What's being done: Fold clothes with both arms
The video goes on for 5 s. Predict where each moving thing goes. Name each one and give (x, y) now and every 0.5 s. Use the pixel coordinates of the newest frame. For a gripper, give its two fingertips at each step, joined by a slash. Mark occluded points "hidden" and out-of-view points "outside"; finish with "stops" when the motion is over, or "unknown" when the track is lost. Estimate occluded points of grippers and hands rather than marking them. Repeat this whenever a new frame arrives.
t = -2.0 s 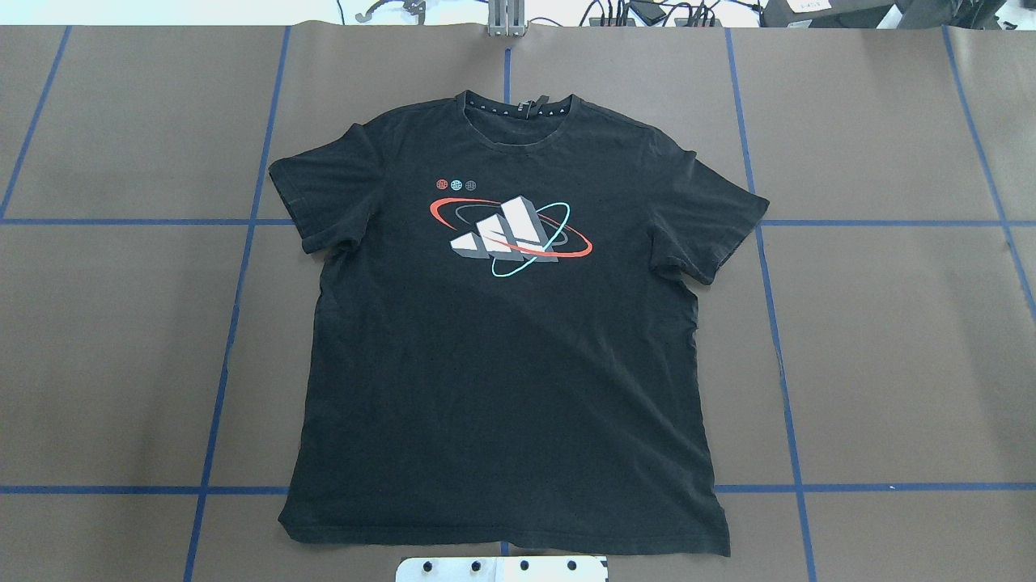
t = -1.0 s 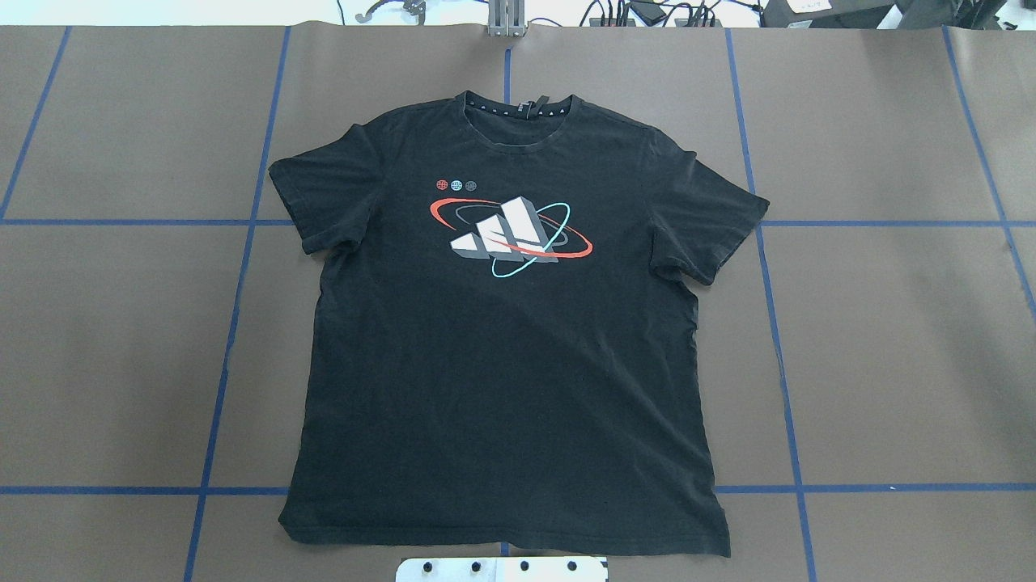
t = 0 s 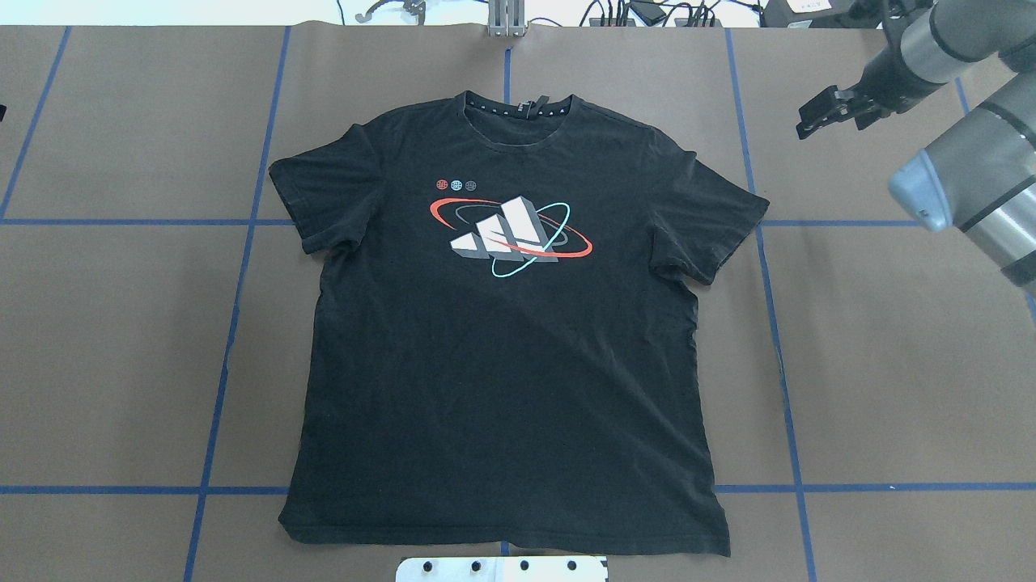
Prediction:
robot's left gripper: outside outside/(15, 103) outside/(17, 100) outside/(17, 101) outside/(16, 102) outside/(16, 102) outside/(16, 103) outside/(16, 104) outside/(16, 103) outside/(18, 102) (66, 103)/(116, 110)
robot's right gripper: (803, 133)/(857, 124) (742, 178)/(791, 165) (742, 200)/(782, 189) (744, 209)/(777, 201) (747, 211)/(769, 205) (743, 197)/(744, 197) (684, 165)/(684, 165) (601, 156)/(601, 156) (567, 159)/(568, 159) (560, 160)/(571, 159) (552, 120)/(603, 123)

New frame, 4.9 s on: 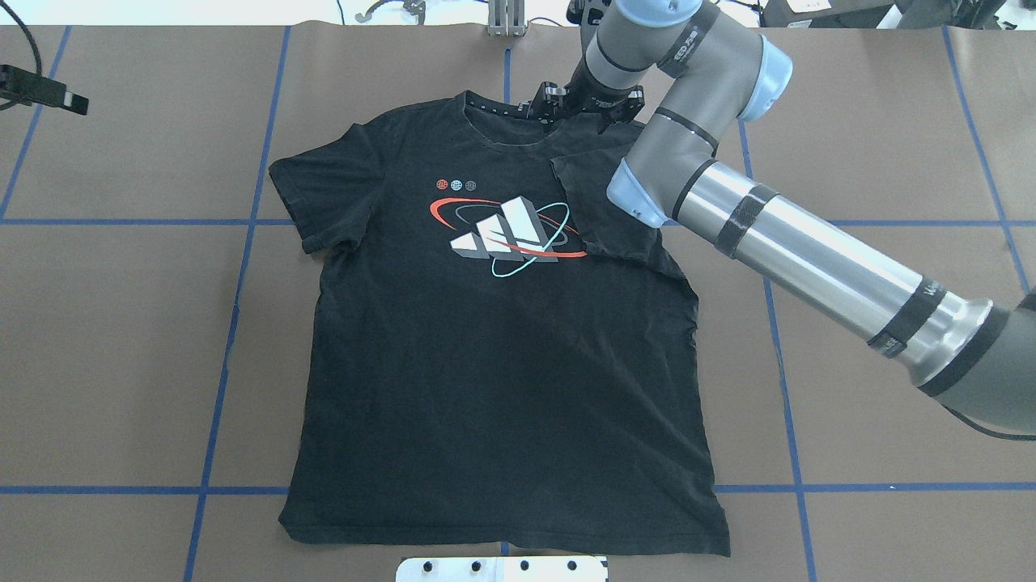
robot's left gripper: (34, 98)/(85, 107) (201, 134)/(249, 137) (253, 159)/(294, 162) (263, 169)/(294, 171) (265, 167)/(295, 170) (269, 165)/(294, 167) (280, 164)/(289, 165) (300, 160)/(301, 160) (374, 170)/(375, 170) (431, 155)/(431, 155) (449, 138)/(449, 137)
robot's right gripper: (549, 129)/(595, 130) (574, 106)/(631, 113) (580, 108)/(637, 115) (591, 118)/(648, 125) (605, 135)/(663, 142) (616, 149)/(674, 156) (622, 154)/(681, 162) (637, 170)/(697, 177) (656, 201)/(716, 207) (660, 208)/(720, 215) (662, 211)/(723, 218)

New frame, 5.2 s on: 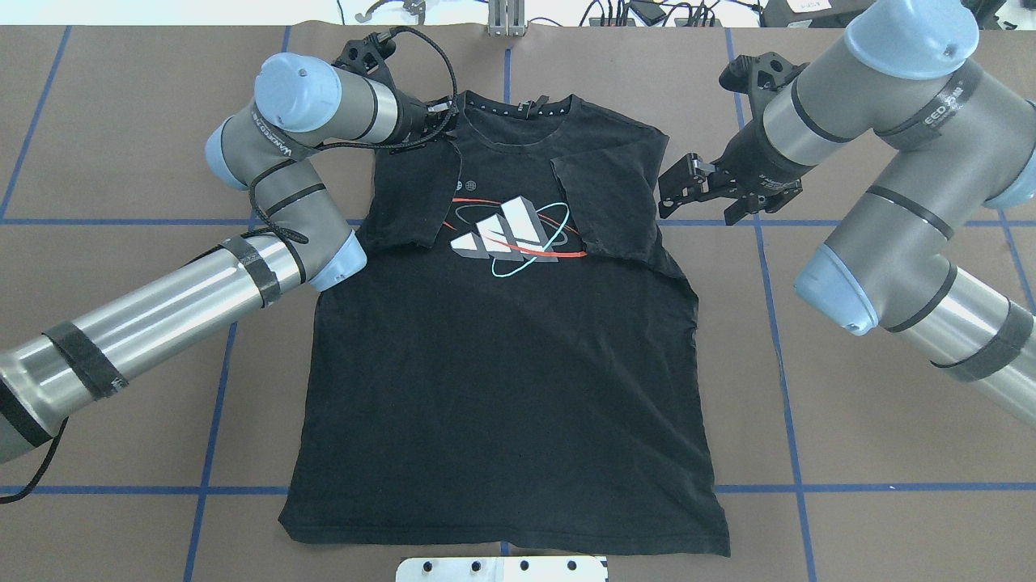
robot's left gripper: (452, 136)/(453, 136) (451, 136)/(463, 129) (396, 181)/(440, 156) (317, 244)/(361, 222) (247, 346)/(293, 334) (267, 424)/(315, 416) (281, 478)/(330, 475) (287, 509)/(337, 506) (291, 521)/(337, 519) (294, 522)/(333, 520) (299, 529)/(333, 528)
robot's right gripper: (663, 212)/(723, 219) (668, 225)/(728, 232) (676, 285)/(737, 291) (687, 343)/(749, 348) (711, 402)/(772, 404) (712, 434)/(773, 434) (719, 445)/(779, 445) stops

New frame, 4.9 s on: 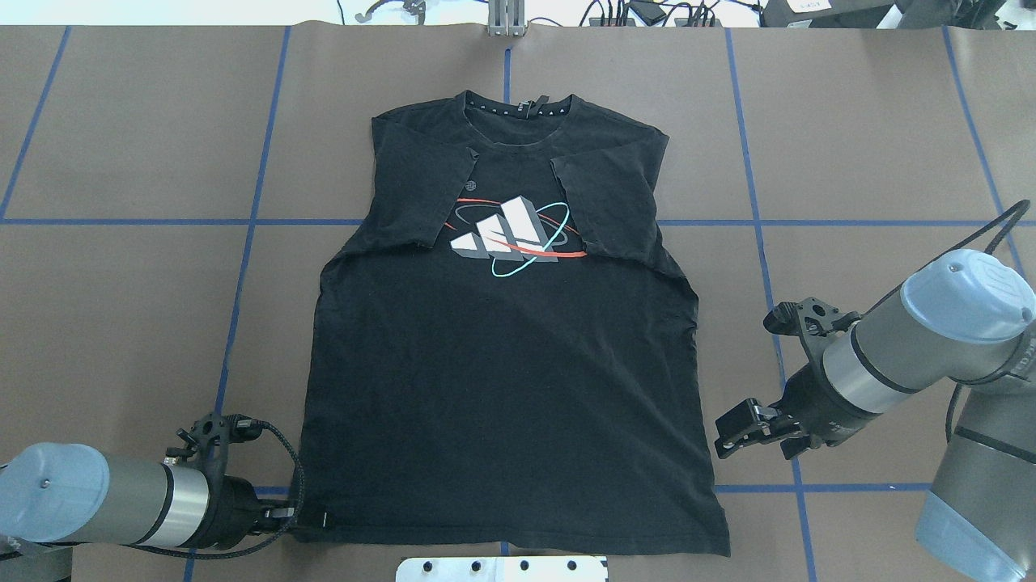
robot's left gripper: (298, 527)/(333, 526) (300, 534)/(330, 533) (286, 538)/(316, 537) (284, 542)/(310, 541) (293, 546)/(320, 545) (299, 547)/(322, 546) (309, 544)/(310, 544) stops
robot's right gripper: (720, 451)/(781, 451) (720, 451)/(781, 451) (720, 451)/(780, 451) (720, 450)/(780, 451) (721, 450)/(781, 451) (720, 450)/(780, 451) (719, 448)/(779, 449) (703, 463)/(764, 462) (689, 502)/(751, 496) (689, 525)/(748, 520) (695, 542)/(732, 539)

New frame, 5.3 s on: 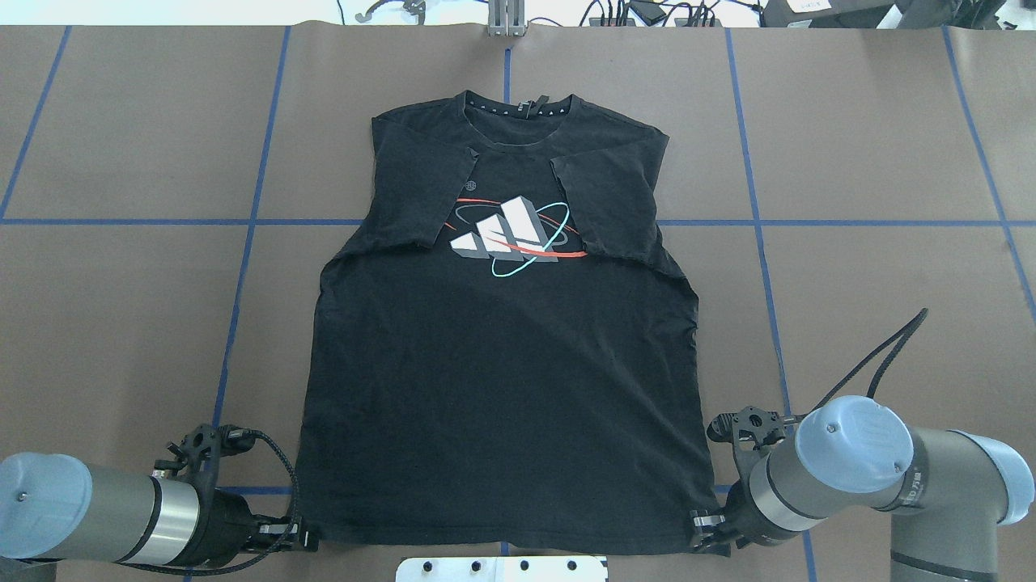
black printed T-shirt: (508, 336) (508, 336) (508, 336) (508, 336) (512, 342) (524, 357) (536, 373) (538, 356) (540, 317) (534, 269) (536, 251)
robot's left gripper: (315, 542)/(316, 542) (316, 542)/(316, 542) (317, 546)/(318, 546) (318, 545)/(318, 545) (318, 547)/(318, 547) (296, 568)/(297, 568) outside (292, 490)/(293, 490) (315, 321)/(315, 320) (319, 239)/(319, 239) (346, 179)/(346, 179)
robot's right gripper: (696, 543)/(735, 540) (698, 545)/(736, 542) (705, 545)/(729, 543) (714, 542)/(716, 542) (720, 553)/(722, 552) outside outside/(820, 580) (795, 454)/(796, 454) (753, 296)/(754, 296) (752, 190)/(753, 190) (737, 151)/(738, 152)

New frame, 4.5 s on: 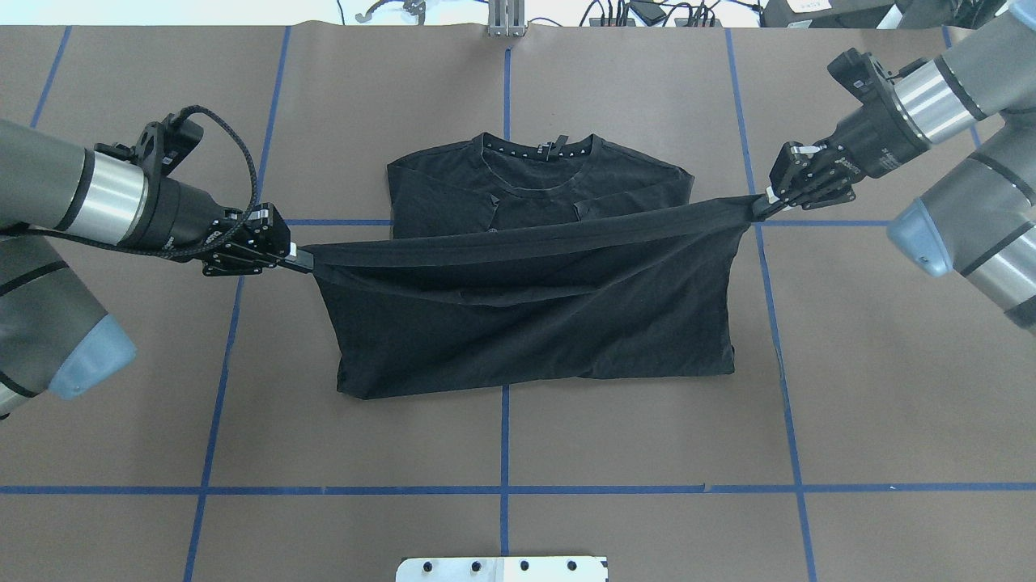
black printed T-shirt: (534, 270) (536, 251) (535, 246) (533, 242) (533, 242) (533, 243) (533, 244) (533, 244) (533, 244) (532, 244) (527, 273)
robot's left gripper: (318, 242)/(318, 241) (346, 180)/(346, 180) (334, 149)/(334, 149) (346, 141)/(346, 141) (376, 153)/(376, 153) (351, 160)/(374, 142) (315, 150)/(360, 120) (308, 146)/(355, 114) (308, 144)/(355, 112) (304, 147)/(350, 115) (304, 143)/(342, 117)
robot's right gripper: (753, 192)/(754, 192) (737, 152)/(738, 152) (729, 136)/(730, 136) (722, 138)/(724, 138) (698, 143)/(699, 144) (692, 135)/(716, 146) (691, 158)/(737, 180) (685, 280)/(732, 293) (697, 311)/(740, 322) (703, 321)/(714, 324) (669, 393)/(671, 393)

